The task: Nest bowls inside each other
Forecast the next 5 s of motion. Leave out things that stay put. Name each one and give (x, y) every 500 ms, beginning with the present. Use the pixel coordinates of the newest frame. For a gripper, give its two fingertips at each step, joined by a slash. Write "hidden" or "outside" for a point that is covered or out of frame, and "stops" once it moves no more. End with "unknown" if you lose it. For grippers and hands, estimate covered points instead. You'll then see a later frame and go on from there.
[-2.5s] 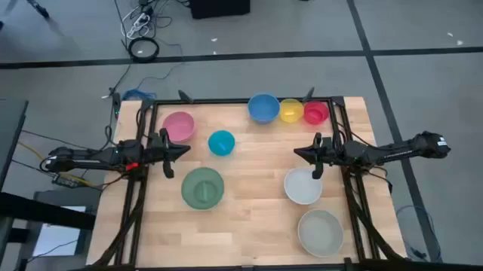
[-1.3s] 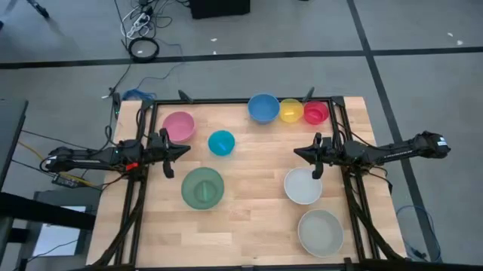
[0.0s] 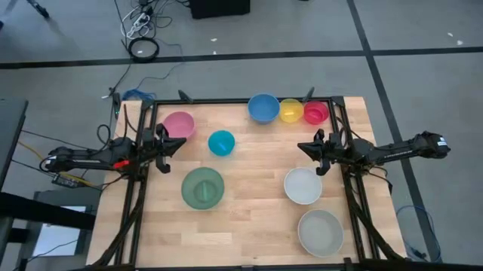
robot's left gripper: (186, 140)/(186, 141) (190, 157)/(190, 157) (183, 179)/(183, 179) (176, 193)/(176, 193) (182, 193)/(182, 193) (186, 191)/(187, 192) (178, 187)/(180, 189) (180, 187)/(183, 188) (182, 188)/(185, 189) (181, 188)/(184, 189) (185, 186)/(188, 187)

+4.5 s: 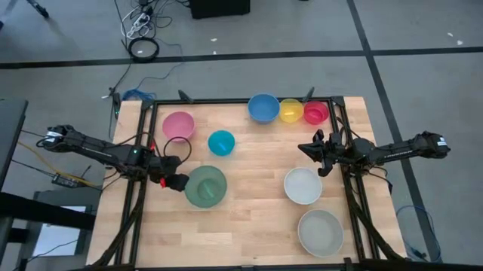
green translucent bowl: (205, 187) (206, 187) (213, 187) (220, 182) (228, 176) (235, 171) (238, 174) stops
robot's left gripper: (181, 188)/(184, 189) (185, 186)/(188, 187) (194, 184)/(196, 185) (206, 178)/(206, 178) (214, 171)/(215, 171) (222, 164)/(222, 164) (221, 163)/(222, 163) (222, 161)/(224, 162) (232, 147)/(233, 149) (235, 131)/(236, 133) (234, 131)/(235, 133)
robot's right gripper: (298, 146)/(298, 146) (298, 146)/(298, 146) (298, 146)/(298, 146) (298, 146)/(298, 146) (299, 146)/(299, 146) (299, 146)/(299, 146) (299, 146)/(299, 146) (297, 150)/(297, 149) (298, 159)/(297, 159) (301, 140)/(300, 139) (298, 176)/(297, 175)

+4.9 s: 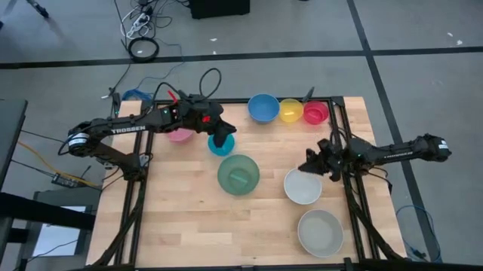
robot's right gripper: (300, 171)/(298, 170) (306, 161)/(306, 159) (311, 176)/(313, 171) (316, 191)/(318, 186) (324, 218)/(326, 211) (333, 230)/(337, 224) (336, 225)/(341, 220) (330, 225)/(335, 219) (334, 222)/(339, 217) (336, 217)/(341, 211) (332, 220)/(338, 214)

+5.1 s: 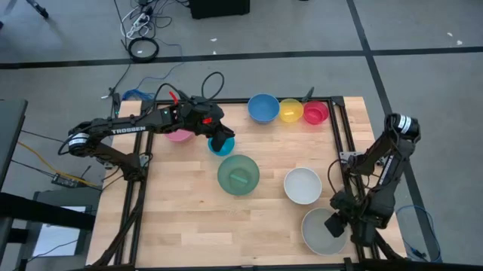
large grey bowl: (325, 232) (317, 233) (301, 233) (287, 221) (268, 197) (254, 187) (239, 177) (239, 174) (239, 172) (239, 177) (237, 178)
robot's left gripper: (233, 133)/(234, 135) (233, 134)/(234, 136) (232, 135)/(233, 137) (230, 136)/(231, 138) (220, 129)/(221, 132) (214, 126)/(215, 129) (208, 124)/(209, 127) (198, 123)/(200, 126) (197, 124)/(198, 126) (194, 124)/(195, 127) (193, 124)/(194, 126)
robot's right gripper: (331, 220)/(336, 215) (328, 219)/(328, 219) (311, 217)/(311, 217) (295, 201)/(295, 201) (275, 175)/(275, 175) (264, 157)/(264, 157) (244, 158)/(244, 158) (248, 153)/(248, 153) (246, 155)/(246, 155) (243, 159)/(243, 158) (238, 158)/(242, 150)

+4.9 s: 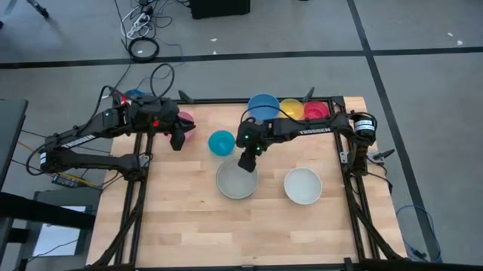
light pink bowl: (179, 126) (179, 126) (179, 126) (179, 126) (179, 126) (179, 126) (179, 126) (179, 125) (200, 132) (224, 161) (234, 177)
robot's left gripper: (193, 124)/(195, 126) (182, 125)/(184, 128) (176, 132)/(179, 136) (177, 136)/(181, 142) (180, 139)/(183, 145) (181, 136)/(184, 141) (186, 141)/(187, 144) (186, 140)/(186, 140) (205, 145)/(205, 145) (224, 181)/(224, 181) (235, 195)/(235, 195)
robot's right gripper: (240, 161)/(244, 154) (237, 138)/(241, 129) (243, 110)/(246, 100) (253, 84)/(258, 72) (261, 73)/(266, 61) (267, 70)/(273, 58) (271, 66)/(277, 55) (273, 63)/(279, 52) (287, 51)/(295, 41) (306, 39)/(315, 30) (311, 50)/(319, 40)

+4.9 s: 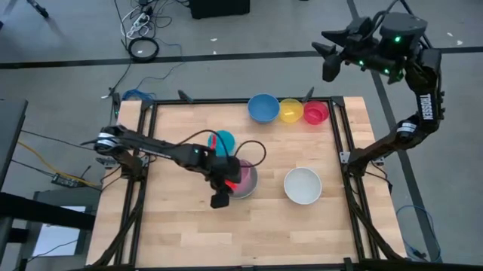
robot's left gripper: (233, 193)/(233, 193) (239, 191)/(238, 198) (228, 167)/(229, 179) (206, 141)/(210, 154) (208, 135)/(210, 148) (205, 127)/(206, 141) stops
robot's right gripper: (312, 44)/(320, 35) (298, 71)/(304, 59) (275, 101)/(279, 90) (268, 116)/(271, 107) (270, 124)/(273, 117) (264, 129)/(267, 122) (264, 125)/(266, 118) (267, 122)/(268, 117) (267, 121)/(267, 121) (264, 126)/(265, 121) (267, 120)/(268, 120)

